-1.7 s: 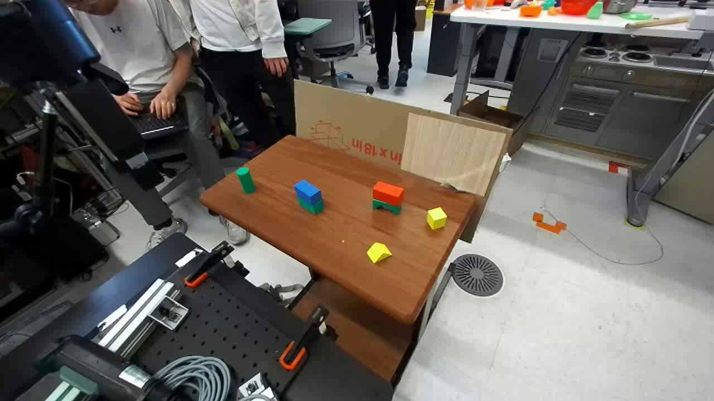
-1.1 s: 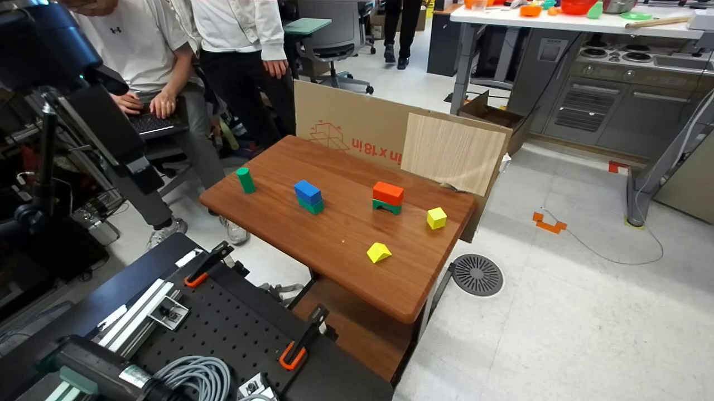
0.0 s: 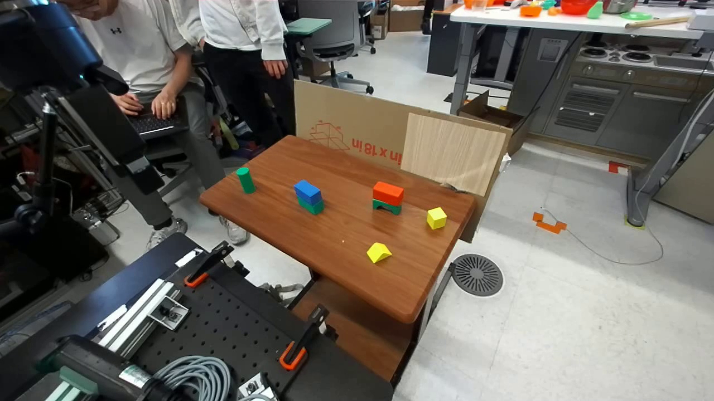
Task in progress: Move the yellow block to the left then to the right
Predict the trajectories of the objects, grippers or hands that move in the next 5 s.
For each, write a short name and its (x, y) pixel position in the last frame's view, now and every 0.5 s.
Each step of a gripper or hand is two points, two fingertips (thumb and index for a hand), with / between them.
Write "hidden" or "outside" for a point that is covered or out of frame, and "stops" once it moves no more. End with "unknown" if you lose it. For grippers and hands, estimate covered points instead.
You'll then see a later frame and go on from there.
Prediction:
seated person's left hand: (141, 105)/(141, 111) (141, 105)/(141, 111) outside outside outside (141, 105)/(140, 112) (139, 106)/(138, 114) (139, 106)/(138, 114) (139, 106)/(137, 116) (136, 104)/(133, 116) (130, 103)/(123, 115)
gripper: (155, 188)/(132, 173) (156, 194)/(136, 175) (224, 217)/(203, 189) (279, 258)/(258, 224) (321, 281)/(304, 243) (354, 278)/(337, 243) (370, 266)/(353, 235) (380, 259)/(362, 230) (388, 260)/(369, 232) (387, 260)/(369, 234) (385, 255)/(377, 244)

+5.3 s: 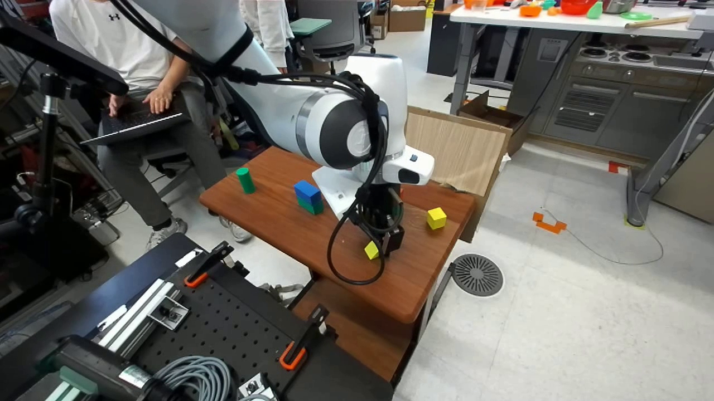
yellow triangular block: (376, 250) (363, 233) (343, 237) (337, 241) stops
seated person's left hand: (123, 102)/(114, 115) (133, 25)/(138, 17) (127, 20)/(132, 11) outside outside outside outside outside outside outside outside
gripper: (384, 256)/(376, 245) (371, 239)/(363, 229) (348, 241)/(340, 231) (344, 247)/(336, 238) (348, 252)/(333, 232) (345, 240)/(326, 216) (339, 240)/(320, 216) (338, 244)/(319, 219) (340, 250)/(322, 226) (344, 261)/(326, 237) (342, 257)/(329, 240)

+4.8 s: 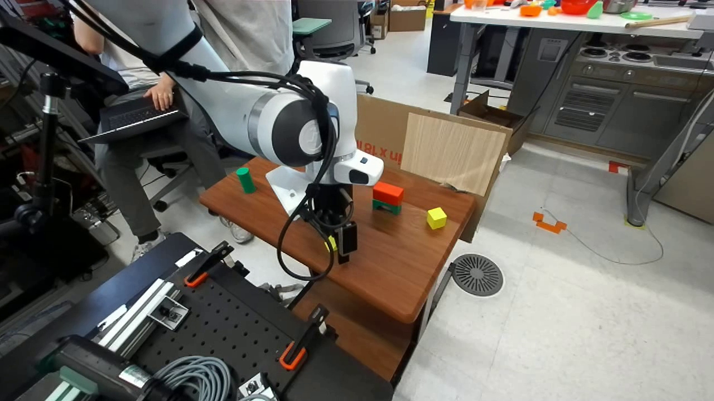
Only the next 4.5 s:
yellow triangular block: (336, 243) (339, 241) (342, 239) (355, 244) (378, 257) (392, 262) stops
seated person's left hand: outside outside outside (105, 114)/(95, 129) (121, 111)/(116, 125) (134, 109)/(132, 122) (137, 106)/(136, 117) (139, 104)/(139, 112) stops
gripper: (343, 260)/(326, 238) (343, 255)/(336, 245) (341, 248)/(334, 238) (356, 255)/(349, 243) (381, 269)/(374, 257) (395, 272)/(388, 260) (400, 273)/(387, 256) (401, 257)/(380, 232) (369, 216)/(342, 194) (347, 206)/(317, 184)

